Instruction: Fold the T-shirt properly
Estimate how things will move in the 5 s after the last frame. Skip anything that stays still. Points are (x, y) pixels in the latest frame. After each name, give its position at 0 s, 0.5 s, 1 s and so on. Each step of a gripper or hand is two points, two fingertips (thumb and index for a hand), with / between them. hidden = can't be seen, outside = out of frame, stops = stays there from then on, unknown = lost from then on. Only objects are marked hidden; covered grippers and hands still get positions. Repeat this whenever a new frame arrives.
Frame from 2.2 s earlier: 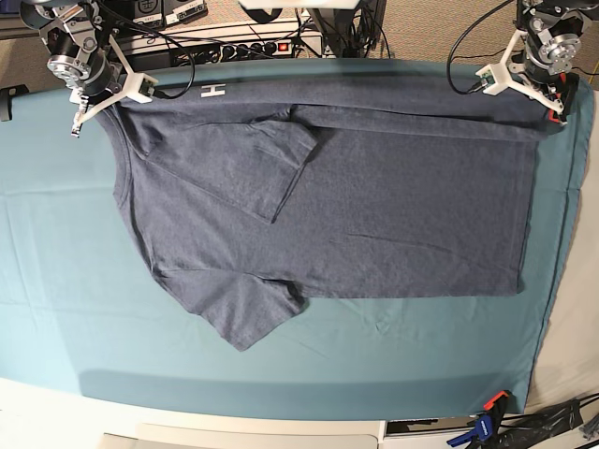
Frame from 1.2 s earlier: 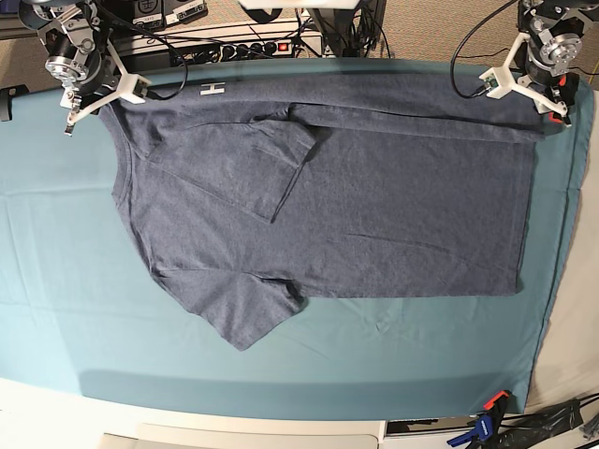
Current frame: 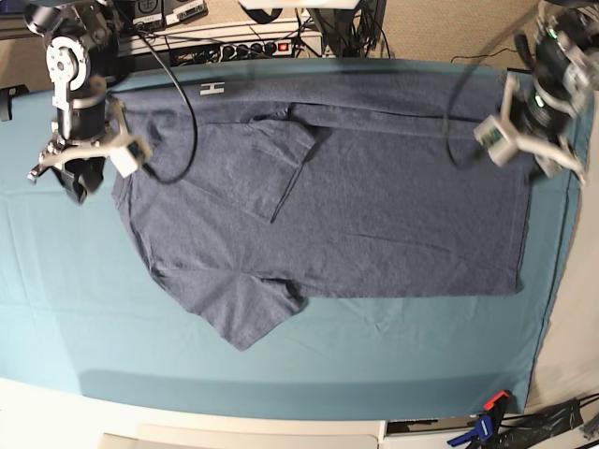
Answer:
human hand: outside outside outside outside outside outside outside outside (19, 164)/(22, 150) (17, 180)/(22, 161) (12, 191)/(15, 171)
robot's left gripper: (527, 177)/(509, 153) (528, 243)/(506, 222) (521, 244)/(498, 228) (519, 247)/(496, 231) (493, 278)/(469, 271) (476, 302)/(456, 302) (487, 293)/(473, 298) (542, 289)/(527, 294) (547, 265)/(534, 275) (536, 271)/(519, 275) (525, 277)/(509, 283)
robot's right gripper: (79, 181)/(68, 191) (121, 245)/(102, 249) (146, 266)/(131, 268) (147, 276)/(131, 278) (137, 285)/(124, 285) (187, 353)/(178, 347) (166, 357)/(161, 350) (154, 345)/(149, 339) (159, 343)/(153, 338) (161, 340)/(155, 335) (187, 327)/(179, 324)

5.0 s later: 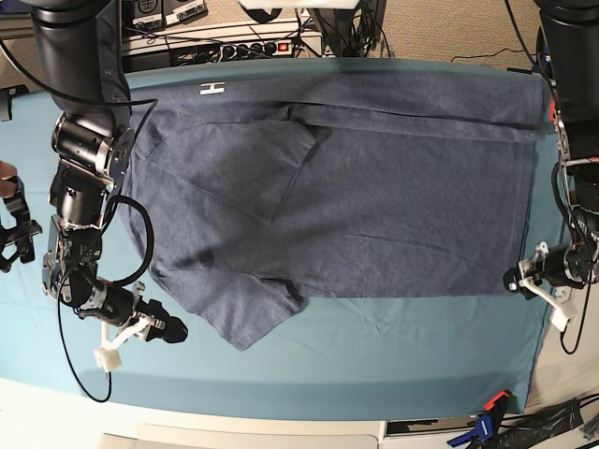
robot's left gripper: (525, 277)/(509, 283) (504, 280)/(488, 286) (537, 274)/(520, 279) (536, 267)/(519, 273) (517, 271)/(502, 278) (504, 277)/(489, 283) (500, 291)/(492, 294) (496, 292)/(495, 293) stops
robot's right gripper: (187, 327)/(179, 324) (187, 326)/(179, 323) (192, 300)/(184, 297) (191, 302)/(184, 299) (191, 302)/(184, 299) (191, 302)/(184, 299) (191, 302)/(184, 299) (169, 317)/(159, 315) (159, 328)/(148, 326) (161, 290)/(150, 288) (178, 282)/(167, 280)

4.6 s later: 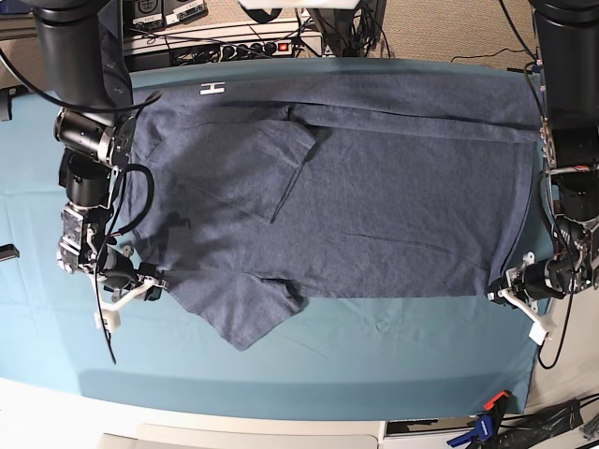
blue-grey T-shirt: (318, 194) (319, 194) (319, 194) (319, 194) (319, 194) (319, 193) (318, 182) (316, 167) (315, 155) (316, 151) (316, 148)
robot's left gripper: (494, 296)/(493, 296) (494, 296)/(493, 296) (500, 296)/(499, 296) (505, 296)/(504, 296) (505, 295)/(504, 296) (498, 295)/(497, 295) (533, 294)/(532, 294) (537, 243)/(537, 243) (531, 207)/(531, 207) (546, 213)/(545, 213) (544, 191)/(543, 191)
robot's right gripper: (162, 284)/(151, 282) (184, 282)/(174, 280) (191, 287)/(180, 285) (189, 286)/(181, 285) (186, 284)/(185, 284) (181, 264)/(180, 264) (153, 245)/(153, 246) (153, 216)/(152, 216) (155, 197)/(155, 197) (123, 197)/(122, 197) (130, 181)/(129, 181)

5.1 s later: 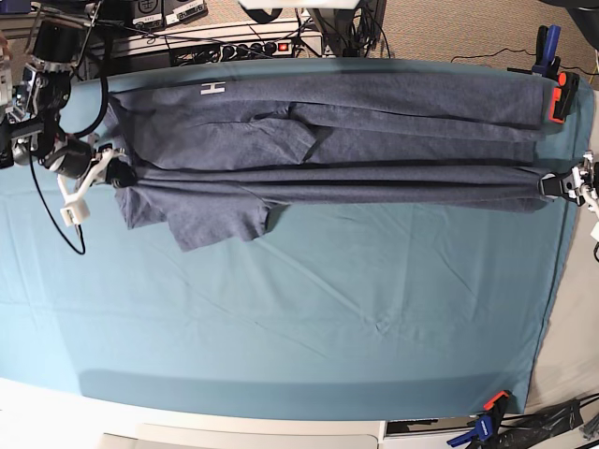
robot's left gripper: (544, 191)/(543, 191) (543, 191)/(543, 191) (550, 191)/(542, 196) (564, 221)/(557, 226) stops
robot's right gripper: (131, 173)/(130, 173) (132, 168)/(131, 168) (132, 186)/(119, 189) (122, 247)/(108, 250) (198, 240)/(184, 239) (197, 235)/(186, 233) (193, 228)/(192, 228) (188, 242)/(187, 242) (189, 211)/(185, 212) (181, 234)/(166, 234) (194, 244)/(180, 242)

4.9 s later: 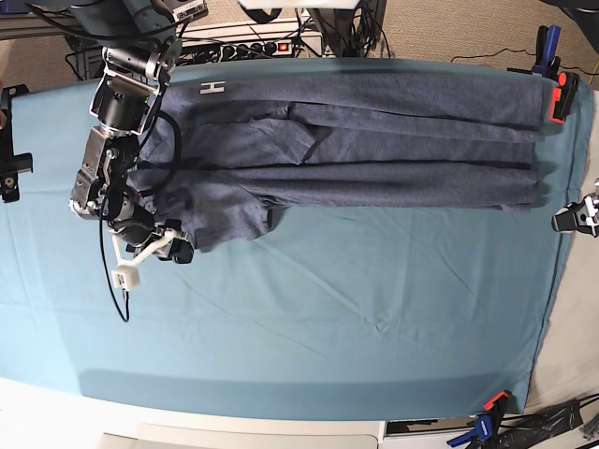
robot's right gripper: (193, 246)/(179, 244) (210, 236)/(204, 235) (230, 223)/(228, 223) (224, 206)/(223, 206) (216, 193)/(215, 194) (209, 208)/(208, 209) (216, 191)/(214, 192) (226, 157)/(224, 158) (236, 146)/(235, 147) (230, 136)/(229, 137) (222, 128)/(221, 129)

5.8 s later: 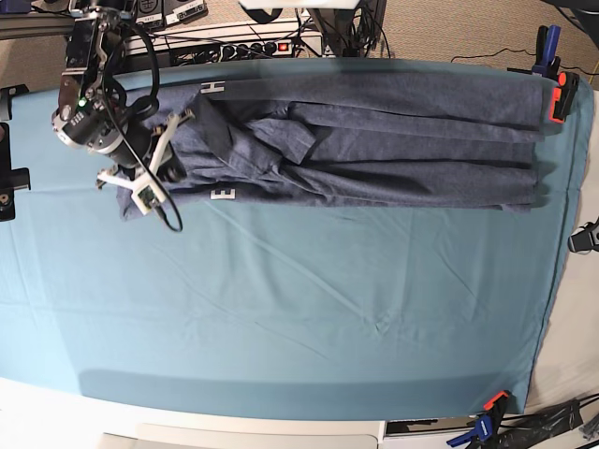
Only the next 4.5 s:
human hand: (2, 134)/(0, 122) (3, 134)/(0, 122) (3, 134)/(0, 122) (6, 130)/(2, 118) (20, 94)/(12, 71) (24, 70)/(15, 43) (17, 69)/(10, 45) (11, 68)/(5, 46) (7, 63)/(2, 46) (4, 59)/(0, 45)
robot's left gripper: (580, 244)/(573, 249) (581, 244)/(574, 249) (581, 244)/(574, 249) (580, 244)/(573, 249) (579, 237)/(572, 243) (569, 170)/(559, 178) (569, 166)/(558, 173) (560, 164)/(548, 167) (551, 162)/(538, 163) (523, 162)/(512, 163)
robot's right gripper: (180, 163)/(176, 166) (191, 172)/(191, 172) (207, 189)/(206, 190) (205, 201)/(205, 201) (239, 224)/(232, 229) stops

